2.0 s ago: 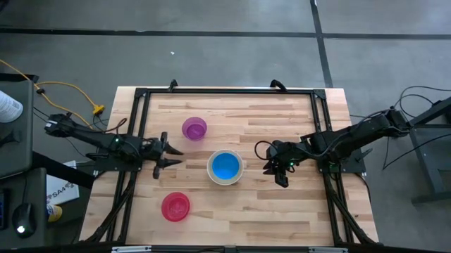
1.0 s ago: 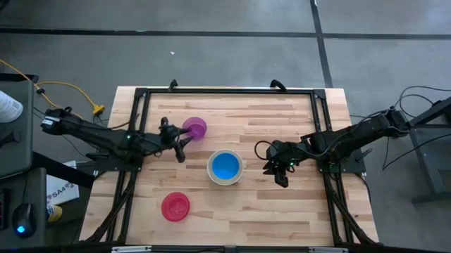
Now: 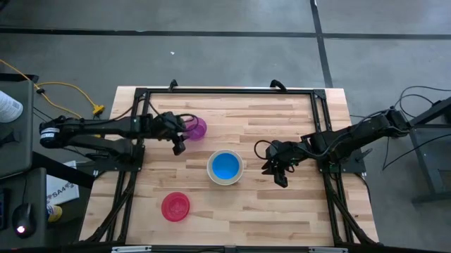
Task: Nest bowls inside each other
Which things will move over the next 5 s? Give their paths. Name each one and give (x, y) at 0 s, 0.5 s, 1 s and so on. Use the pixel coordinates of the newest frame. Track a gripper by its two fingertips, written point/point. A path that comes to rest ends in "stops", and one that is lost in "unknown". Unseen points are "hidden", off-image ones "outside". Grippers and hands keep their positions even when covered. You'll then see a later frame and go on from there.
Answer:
purple bowl: (195, 129) (195, 129) (195, 129) (195, 129) (195, 129) (195, 129) (195, 127) (197, 128) (204, 139) (209, 153) (219, 161)
robot's left gripper: (188, 131)/(190, 136) (188, 135)/(188, 141) (192, 139)/(191, 145) (192, 135)/(192, 141) (194, 137)/(194, 143) (194, 139)/(194, 140) (195, 139)/(195, 139) (198, 139)/(198, 139) (203, 150)/(203, 150) (202, 167)/(202, 167) (210, 170)/(210, 170)

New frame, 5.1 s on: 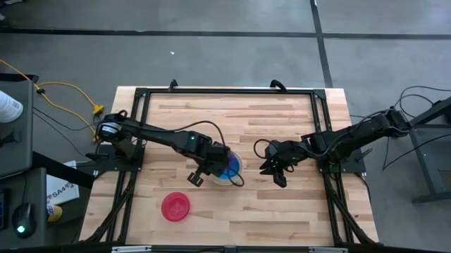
robot's left gripper: (214, 171)/(214, 171) (221, 174)/(221, 174) (222, 173)/(222, 173) (220, 174)/(220, 174) (221, 173)/(219, 176) (220, 175)/(219, 177) (220, 175)/(218, 178) (219, 177)/(217, 180) (220, 174)/(218, 176) (212, 177)/(211, 180) (197, 187)/(196, 190)

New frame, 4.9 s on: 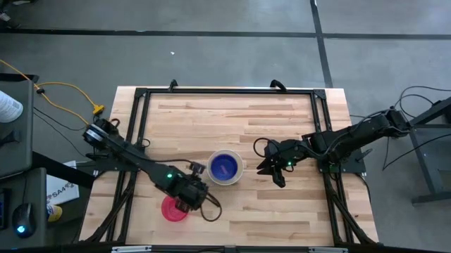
robot's left gripper: (201, 185)/(200, 188) (186, 190)/(185, 193) (180, 193)/(179, 196) (178, 191)/(178, 194) (177, 191)/(176, 194) (176, 192)/(176, 195) (175, 191)/(175, 194) (175, 192)/(175, 195) (176, 194)/(176, 197) stops

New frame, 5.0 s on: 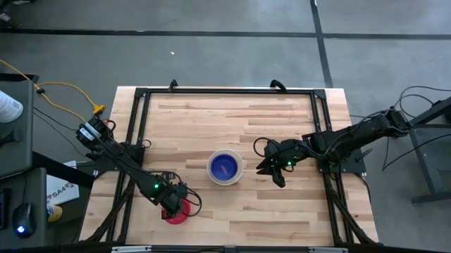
pink-red bowl: (176, 209) (176, 210) (175, 210) (175, 210) (185, 205) (199, 191) (204, 179) (210, 172) (219, 167) (222, 164) (223, 165)
robot's left gripper: (176, 196)/(176, 199) (176, 195)/(176, 198) (176, 197)/(176, 197) (176, 197)/(176, 197) (187, 190)/(187, 190) (200, 176)/(200, 176) (204, 166)/(204, 166) (210, 156)/(210, 156) (218, 154)/(218, 154) stops

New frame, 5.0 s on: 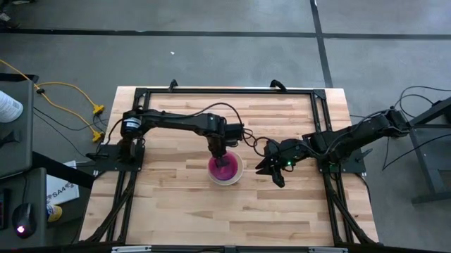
robot's left gripper: (220, 155)/(220, 155) (221, 156)/(221, 156) (222, 154)/(223, 155) (223, 155)/(223, 156) (223, 153)/(223, 155) (219, 148)/(219, 150) (204, 150)/(204, 152) (193, 159)/(194, 160) (193, 162)/(193, 164) (189, 164)/(189, 166) (181, 166)/(182, 167)

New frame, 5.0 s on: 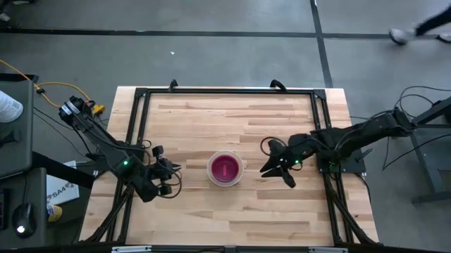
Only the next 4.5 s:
robot's left gripper: (181, 166)/(182, 167) (179, 167)/(179, 169) (176, 169)/(176, 171) (172, 178)/(172, 180) (169, 181)/(168, 183) (168, 186)/(167, 186) stops
robot's right gripper: (261, 176)/(260, 173) (274, 172)/(272, 169) (280, 174)/(278, 170) (280, 172)/(278, 168) (280, 172)/(278, 168) (280, 172)/(278, 168) (281, 173)/(278, 169) (284, 175)/(281, 172) (299, 181)/(296, 177) (315, 188)/(311, 185)

